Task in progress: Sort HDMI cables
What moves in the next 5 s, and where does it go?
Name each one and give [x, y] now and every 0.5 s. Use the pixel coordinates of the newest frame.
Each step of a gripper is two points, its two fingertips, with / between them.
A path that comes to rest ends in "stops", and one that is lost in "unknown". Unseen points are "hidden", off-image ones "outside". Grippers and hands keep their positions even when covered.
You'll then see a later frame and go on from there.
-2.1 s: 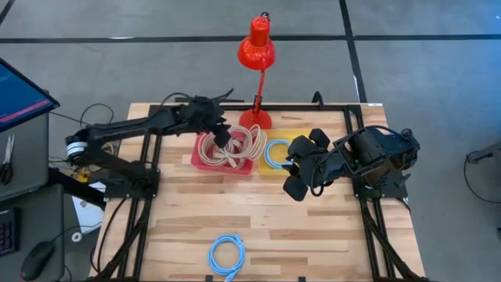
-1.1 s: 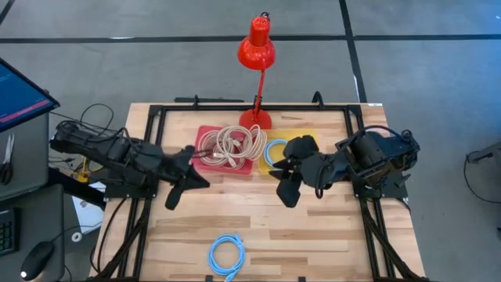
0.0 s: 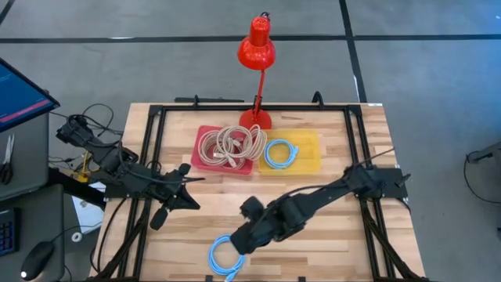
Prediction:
coiled blue cable: [227, 255] [227, 255] [227, 255] [227, 255] [229, 262] [236, 238] [245, 194] [254, 158] [266, 142] [286, 141] [296, 143]
robot's left gripper: [200, 208]/[199, 208] [199, 208]/[199, 208] [199, 208]/[199, 208] [199, 208]/[199, 208] [199, 208]/[199, 208] [200, 207]/[199, 208] [200, 207]/[199, 208] [200, 206]/[200, 206] [201, 204]/[201, 204] [203, 199]/[203, 200] [205, 193]/[205, 193]
robot's right gripper: [245, 228]/[250, 223] [241, 244]/[249, 239] [233, 249]/[242, 242] [235, 246]/[242, 241] [240, 251]/[245, 248] [251, 235]/[251, 234] [262, 182]/[263, 181] [269, 143]/[270, 142] [275, 127]/[276, 126] [300, 128]/[301, 128] [310, 130]/[311, 130]

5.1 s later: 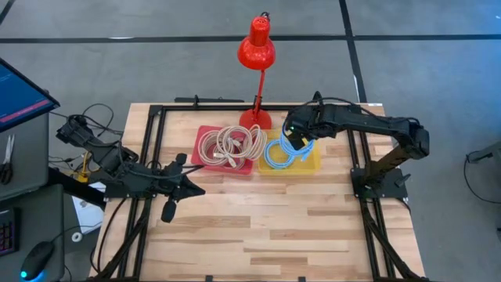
robot's left gripper: [205, 192]/[205, 193] [205, 190]/[205, 190] [205, 190]/[205, 190] [205, 190]/[205, 190] [206, 189]/[206, 189] [205, 182]/[205, 183] [204, 156]/[204, 156] [192, 130]/[192, 130] [171, 129]/[171, 129] [177, 137]/[177, 137] [178, 129]/[178, 129]
robot's right gripper: [309, 130]/[310, 129] [305, 132]/[306, 131] [306, 139]/[309, 137] [296, 136]/[304, 131] [280, 133]/[283, 129] [277, 144]/[277, 144] [292, 136]/[292, 136] [297, 140]/[297, 140] [303, 139]/[303, 139] [307, 142]/[307, 142] [309, 138]/[309, 138]

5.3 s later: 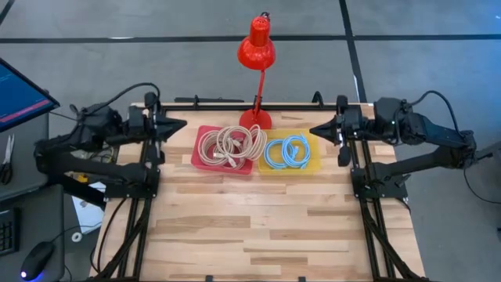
robot's left gripper: [187, 123]/[187, 123] [153, 116]/[153, 116] [140, 114]/[140, 114] [123, 112]/[123, 112] [112, 111]/[112, 111] [112, 110]/[112, 110] [132, 121]/[132, 121] [164, 132]/[164, 132] [183, 140]/[183, 140] [185, 145]/[185, 145] [191, 150]/[191, 150]
robot's right gripper: [309, 132]/[309, 132] [315, 129]/[315, 129] [338, 127]/[338, 127] [367, 122]/[367, 122] [385, 122]/[385, 122] [386, 130]/[386, 130] [375, 131]/[375, 131] [353, 136]/[353, 136] [338, 143]/[338, 143] [326, 155]/[326, 155] [318, 161]/[318, 161]

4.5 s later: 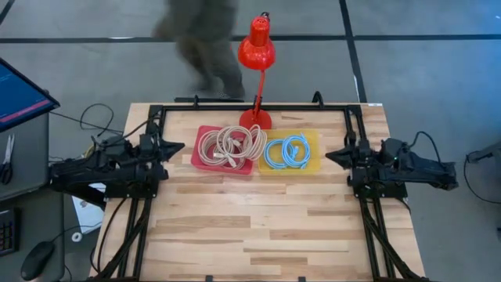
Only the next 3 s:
robot's left gripper: [185, 145]/[185, 145] [191, 150]/[191, 150] [196, 155]/[196, 155] [199, 159]/[199, 159] [199, 159]/[199, 159] [202, 161]/[202, 162] [202, 162]/[202, 162]
robot's right gripper: [326, 155]/[326, 155] [318, 161]/[318, 161] [318, 163]/[318, 163] [317, 164]/[317, 164] [313, 167]/[313, 167] stops

